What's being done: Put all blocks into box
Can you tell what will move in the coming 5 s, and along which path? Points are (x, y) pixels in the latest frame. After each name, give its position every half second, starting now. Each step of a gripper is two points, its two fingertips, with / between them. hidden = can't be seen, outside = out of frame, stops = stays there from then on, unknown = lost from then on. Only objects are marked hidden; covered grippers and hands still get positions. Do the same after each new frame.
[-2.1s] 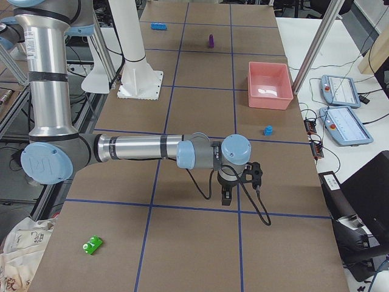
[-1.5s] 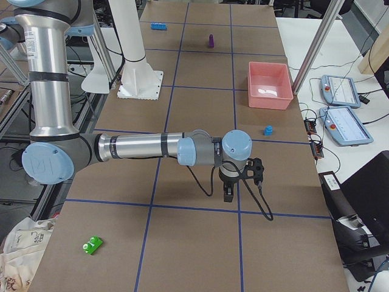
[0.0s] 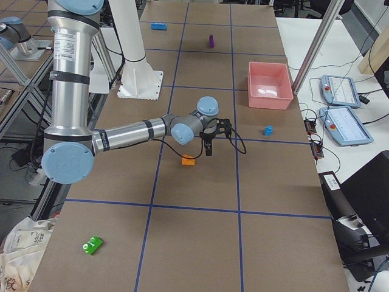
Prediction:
orange block: (188, 160) (188, 160) (188, 160) (193, 154) (202, 141) (211, 128) (223, 111) (236, 92) (247, 81) (259, 74) (271, 68)
robot's left gripper: outside/(227, 4) outside/(227, 4) outside/(227, 4) outside/(227, 4) (228, 8)/(226, 13) (223, 16)/(219, 21) (220, 21)/(213, 26) (217, 29)/(208, 32) (216, 34)/(207, 38) (217, 36)/(207, 39) (216, 37)/(207, 41)
robot's right gripper: (203, 141)/(205, 156) (190, 149)/(192, 163) (187, 154)/(189, 167) (186, 158)/(187, 164) (190, 151)/(190, 156) (207, 130)/(207, 136) (220, 108)/(220, 113) (233, 89)/(232, 94) (246, 79)/(244, 84) (259, 71)/(258, 76) (269, 67)/(268, 72)

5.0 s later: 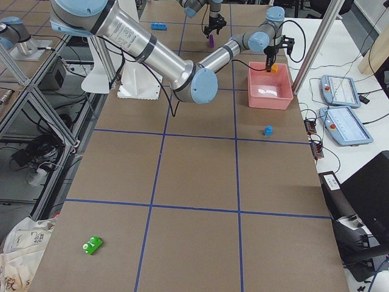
orange block: (272, 68) (272, 74) (272, 80) (269, 86) (266, 93) (264, 96) (264, 96) (264, 96) (264, 96) hidden hidden
purple block: (211, 41) (211, 41) (211, 41) (211, 41) (211, 41) (211, 41) (212, 40) (220, 36) (230, 33) (246, 34) (254, 44)
robot's left gripper: (216, 37)/(207, 41) (216, 39)/(207, 42) (216, 40)/(207, 44) (216, 41)/(206, 45) (215, 41)/(206, 45) (212, 43)/(208, 45) (210, 41)/(206, 42) (214, 37)/(211, 38) (228, 36)/(226, 37) (247, 37)/(245, 39) (265, 47)/(264, 49)
robot's right gripper: (269, 68)/(268, 72) (271, 72)/(270, 76) (270, 79)/(270, 83) (270, 73)/(269, 81) (275, 61)/(273, 73) (275, 56)/(272, 67) (275, 67)/(275, 79) (274, 88)/(276, 100) (274, 105)/(278, 116) (270, 115)/(274, 126) (267, 121)/(271, 132)

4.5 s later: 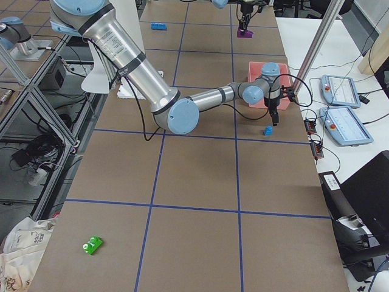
purple block: (245, 33) (253, 43) (262, 53) (270, 63) (270, 65) (269, 69) (264, 81) (263, 86) stops
small blue block: (268, 130) (268, 130) (268, 130) (268, 130) (269, 131) (272, 128) (282, 117) (285, 99) (282, 86) (278, 84) (274, 82)
robot's left gripper: (245, 36)/(243, 38) (264, 46)/(263, 48) (268, 58)/(267, 60) (268, 65)/(267, 68) (267, 67)/(267, 70) (266, 70)/(266, 73) (264, 73)/(265, 77) (266, 67)/(266, 74) (266, 54)/(266, 62) (254, 41)/(252, 48) (234, 27)/(231, 34)
robot's right gripper: (271, 115)/(274, 126) (267, 121)/(271, 131) (266, 124)/(270, 134) (266, 125)/(269, 135) (267, 127)/(269, 133) (274, 128)/(275, 132) (284, 114)/(285, 119) (287, 92)/(288, 97) (281, 82)/(282, 86) (278, 83)/(279, 86) (273, 79)/(274, 83)

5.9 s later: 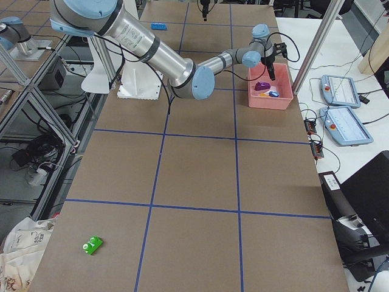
robot's left gripper: (206, 17)/(204, 24) (192, 15)/(191, 20) (183, 17)/(182, 22) (176, 19)/(175, 24) (168, 22)/(165, 27) (163, 24)/(160, 29) (163, 26)/(160, 30) (162, 26)/(159, 30) (161, 28)/(159, 30) (158, 26)/(157, 27) (155, 23)/(155, 25)
robot's right gripper: (271, 70)/(273, 80) (267, 62)/(268, 73) (257, 74)/(259, 84) (242, 106)/(247, 117) (229, 123)/(234, 136) (223, 129)/(228, 142) (218, 131)/(222, 145) (215, 134)/(220, 148) (213, 138)/(218, 152) (200, 151)/(206, 168) (188, 165)/(194, 183)

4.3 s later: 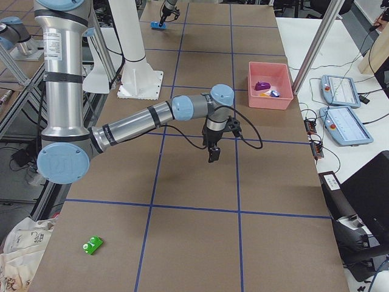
long blue block: (158, 26) (155, 23) (159, 23) (180, 31) (201, 39) (217, 45) (221, 47) (225, 48) (231, 51) (247, 54) (264, 58)
robot's left gripper: (160, 27)/(159, 29) (155, 23)/(154, 25) (162, 29)/(162, 30) (186, 40)/(186, 40) (209, 44)/(210, 44) (219, 46)/(220, 46) (224, 48)/(225, 48) (224, 49)/(225, 49) (234, 52)/(235, 52) (257, 57)/(260, 56) (272, 58)/(276, 57)
robot's right gripper: (205, 146)/(211, 162) (192, 160)/(198, 178) (183, 173)/(188, 192) (173, 184)/(177, 203) (152, 205)/(156, 225) (125, 217)/(131, 237) (107, 226)/(115, 245) (97, 231)/(105, 252) (92, 234)/(99, 254) (90, 235)/(96, 256) (87, 235)/(93, 257)

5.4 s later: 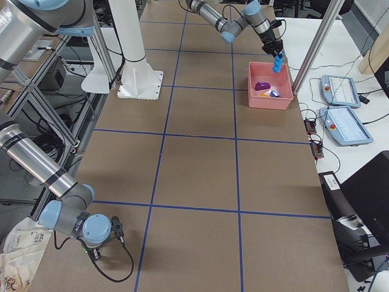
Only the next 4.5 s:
long blue block: (278, 61) (275, 66) (272, 72) (271, 79) (271, 86) (270, 89) (270, 89) hidden hidden hidden
green block: (93, 245) (93, 245) (96, 243) (107, 237) (117, 231) (147, 222) (193, 210) (225, 181) (247, 139) (268, 98)
robot's left gripper: (276, 61)/(280, 60) (271, 66)/(275, 66) (269, 69)/(273, 68) (268, 69)/(273, 69) (267, 70)/(273, 69) (264, 68)/(275, 67) (264, 65)/(276, 64) (270, 43)/(279, 45) (262, 28)/(267, 33) (257, 24)/(262, 30)
robot's right gripper: (87, 235)/(93, 255) (91, 240)/(93, 250) (94, 241)/(96, 249) (98, 240)/(101, 248) (110, 228)/(113, 236) (139, 224)/(142, 231) (190, 212)/(193, 220) (226, 183)/(228, 191) (262, 136)/(264, 144) (272, 93)/(273, 99)

